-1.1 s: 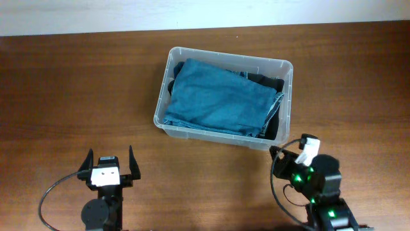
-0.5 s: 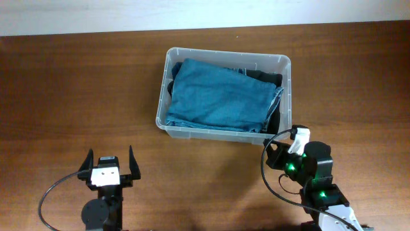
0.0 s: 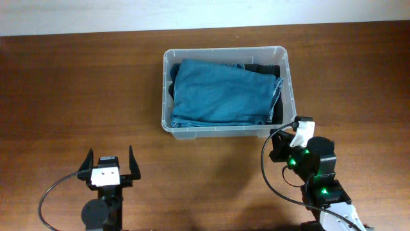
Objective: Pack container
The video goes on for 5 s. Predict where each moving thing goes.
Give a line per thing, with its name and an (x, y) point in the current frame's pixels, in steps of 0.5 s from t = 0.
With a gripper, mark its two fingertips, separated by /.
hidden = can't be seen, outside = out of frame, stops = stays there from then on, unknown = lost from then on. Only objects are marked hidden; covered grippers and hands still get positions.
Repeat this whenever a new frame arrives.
robot's right gripper: (273, 130)/(273, 130) (271, 116)/(274, 115) (264, 126)/(291, 115) (270, 142)/(298, 125) (269, 159)/(298, 137) (266, 162)/(293, 140) (281, 146)/(313, 134) (330, 125)/(366, 129) (335, 127)/(370, 130) (321, 126)/(354, 131) (304, 127)/(341, 130)

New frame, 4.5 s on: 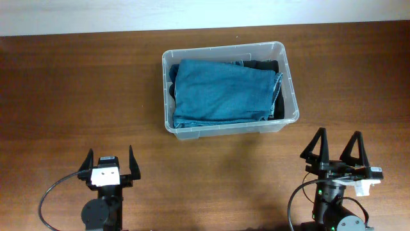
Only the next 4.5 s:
robot's right gripper: (321, 126)/(354, 131) (304, 127)/(341, 130) (289, 139)/(324, 137) stops

